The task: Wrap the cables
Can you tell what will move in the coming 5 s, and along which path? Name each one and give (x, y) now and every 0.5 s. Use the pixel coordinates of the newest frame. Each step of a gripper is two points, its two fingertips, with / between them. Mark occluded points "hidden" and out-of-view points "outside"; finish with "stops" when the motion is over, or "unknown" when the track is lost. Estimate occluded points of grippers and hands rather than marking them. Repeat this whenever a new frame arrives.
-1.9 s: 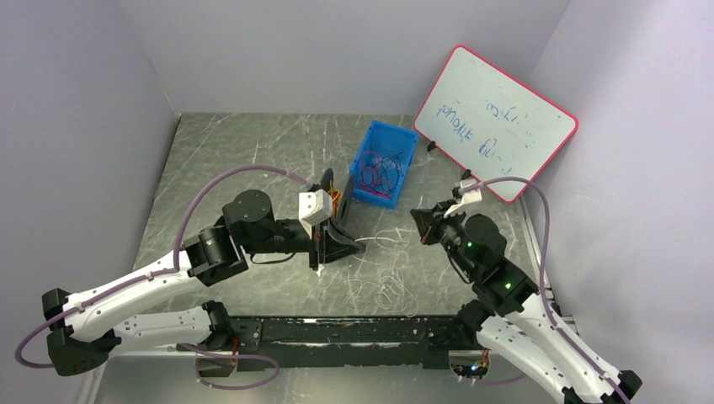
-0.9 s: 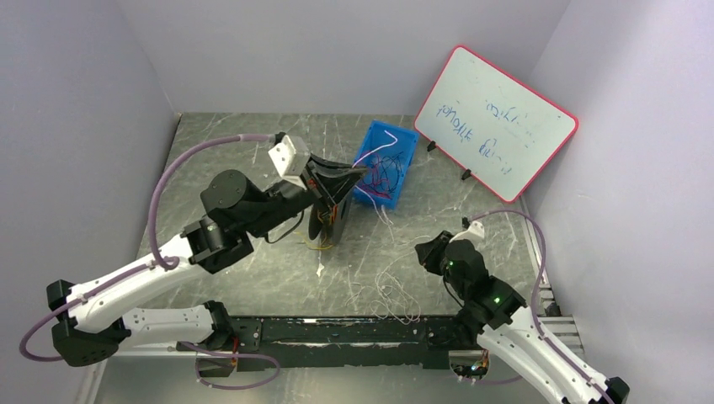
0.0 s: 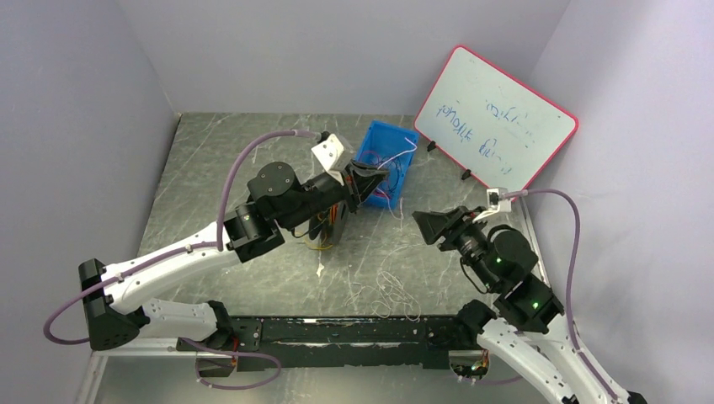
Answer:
thin white cable: (389, 256) (390, 260) (390, 262) (390, 262) (390, 262) (390, 262) (390, 263) (390, 265) (390, 270) (393, 276) (393, 277)
robot's left gripper: (390, 172)/(391, 173) (394, 187)/(394, 187) (394, 197)/(394, 197) (387, 196)/(388, 196) (388, 197)/(389, 198) (388, 205)/(388, 205) (387, 208)/(390, 213) (377, 206)/(389, 228) (358, 204)/(373, 223) (344, 194)/(355, 204) (351, 218)/(356, 224)
robot's right gripper: (415, 212)/(428, 212) (413, 188)/(422, 186) (409, 171)/(413, 175) (410, 174)/(413, 180) (403, 173)/(404, 176) (407, 173)/(408, 174) (405, 175)/(405, 175) (397, 180)/(397, 180) (396, 196)/(396, 196) (381, 212)/(381, 212) (365, 220)/(365, 220)

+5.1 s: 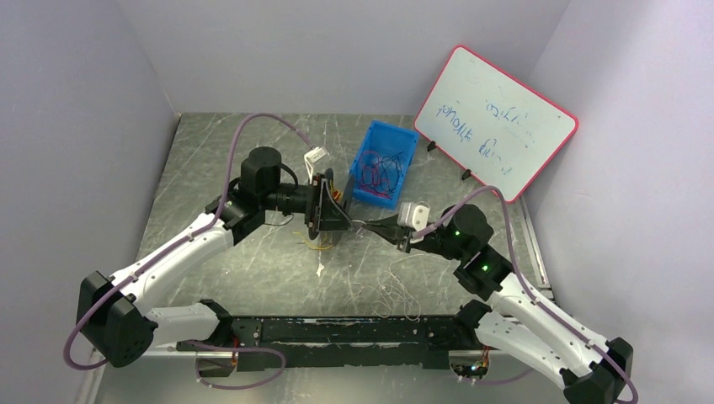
robot's left gripper: (352, 222)/(355, 228) (352, 229)/(353, 234) (352, 231)/(353, 235) (351, 232)/(352, 236) (351, 222)/(353, 226) (336, 214)/(344, 221) (332, 231)/(339, 237) (333, 237)/(339, 242) (335, 241)/(339, 244) (337, 244)/(338, 245) (338, 252)/(338, 252)
robot's right gripper: (362, 224)/(362, 224) (358, 228)/(358, 228) (357, 230)/(357, 230) (356, 232)/(356, 232) (356, 233)/(356, 233) (359, 229)/(359, 229) (349, 228)/(349, 228) (340, 234)/(340, 234) (337, 239)/(337, 239) stops

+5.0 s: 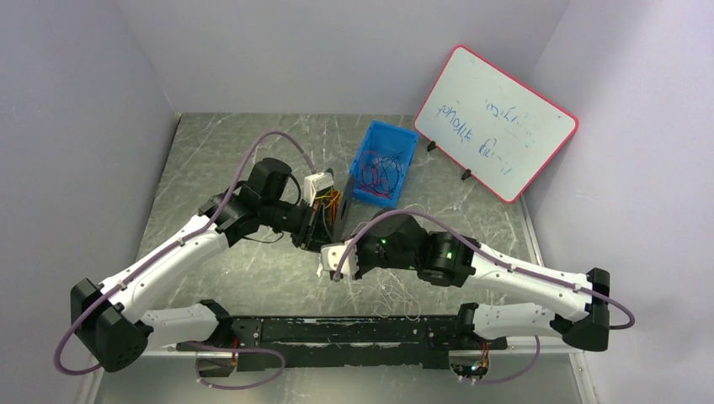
robot's left gripper: (338, 253)/(338, 253) (335, 253)/(340, 257) (327, 242)/(336, 250) (327, 248)/(335, 256) (333, 265)/(339, 271) (338, 270)/(338, 270) (336, 267)/(336, 267) (336, 259)/(336, 259) (334, 258)/(334, 258) (330, 261)/(330, 261) (328, 271)/(329, 272)
robot's right gripper: (339, 244)/(339, 244) (337, 246)/(337, 246) (349, 247)/(349, 247) (352, 256)/(352, 256) (342, 258)/(342, 258) (340, 258)/(340, 258) (347, 266)/(350, 245) (344, 268)/(354, 245) (344, 264)/(352, 250) (350, 245)/(350, 245) (358, 223)/(358, 223)

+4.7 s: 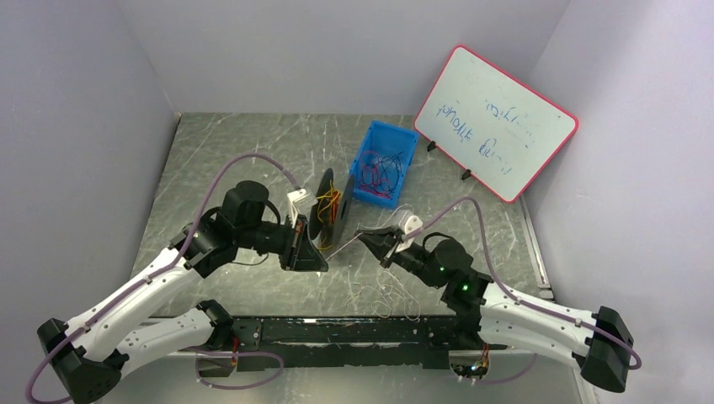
robot's left gripper: (328, 268)/(328, 269) (329, 272)/(329, 272) (321, 253)/(328, 259) (293, 211)/(311, 217) (284, 187)/(305, 192) (279, 206)/(298, 210) (293, 219)/(310, 223) (300, 217)/(315, 221) (307, 218)/(323, 225) stops
robot's right gripper: (357, 231)/(357, 231) (358, 221)/(358, 221) (364, 208)/(364, 208) (375, 192)/(375, 192) (369, 182)/(369, 182) (358, 195)/(358, 195) (347, 200)/(347, 200) (344, 203)/(344, 203) stops

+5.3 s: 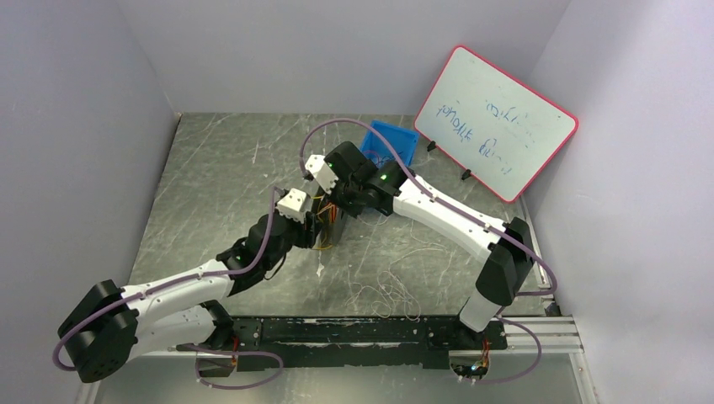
black spool with yellow and orange wire: (331, 208) (331, 208) (331, 209) (329, 213) (325, 217) (315, 223) (310, 223) (306, 221) (304, 222) (303, 232) (309, 229)
robot's left gripper: (305, 215)/(320, 222) (312, 217)/(317, 219) (312, 216)/(313, 217) (312, 215)/(313, 215) (308, 216)/(309, 216) (300, 216)/(301, 216) (295, 213)/(295, 213) (289, 213)/(290, 213) (285, 210)/(286, 210) (286, 220)/(287, 220) (286, 216)/(287, 217)
robot's right gripper: (345, 207)/(345, 207) (344, 208)/(344, 208) (338, 209)/(340, 206) (334, 205)/(343, 191) (358, 219)/(374, 206) (360, 243)/(377, 229) (348, 243)/(365, 223) (354, 224)/(359, 218) (363, 188)/(363, 188) (377, 164)/(377, 164) (371, 196)/(371, 196)

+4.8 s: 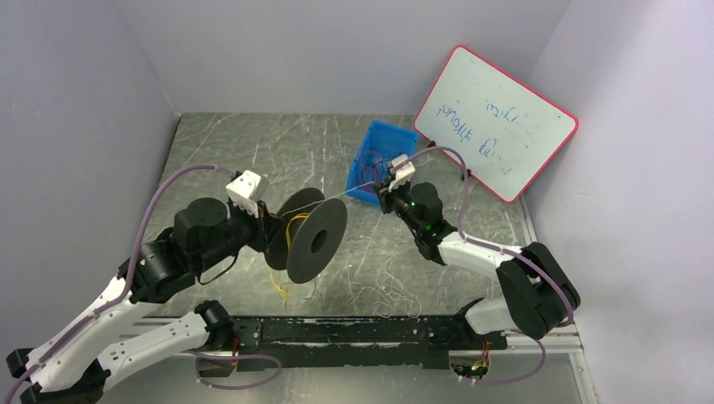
black spool with yellow and orange wire: (306, 235) (315, 214) (321, 207) (320, 207) (320, 208) (322, 206) (325, 187) (321, 186) (314, 207) (315, 224) (316, 237)
thin white cable: (380, 261) (378, 269) (379, 270) (378, 271) (377, 272) (375, 275) (365, 297) (363, 307) (365, 309) (367, 291) (369, 276)
robot's left gripper: (286, 220)/(286, 220) (289, 200)/(290, 200) (299, 188)/(299, 189) (296, 182)/(297, 182) (298, 182)/(298, 183) (300, 178)/(301, 178) (307, 165)/(308, 165) (306, 168)/(307, 168) (302, 189)/(303, 189) (302, 205)/(303, 205) (306, 213)/(307, 213)
robot's right gripper: (374, 184)/(374, 184) (365, 214)/(371, 209) (363, 217)/(376, 205) (361, 221)/(374, 205) (346, 221)/(358, 206) (349, 226)/(349, 226) (335, 254)/(335, 254) (324, 275)/(324, 275) (318, 244)/(318, 244) (341, 188)/(341, 188) (358, 160)/(358, 160)

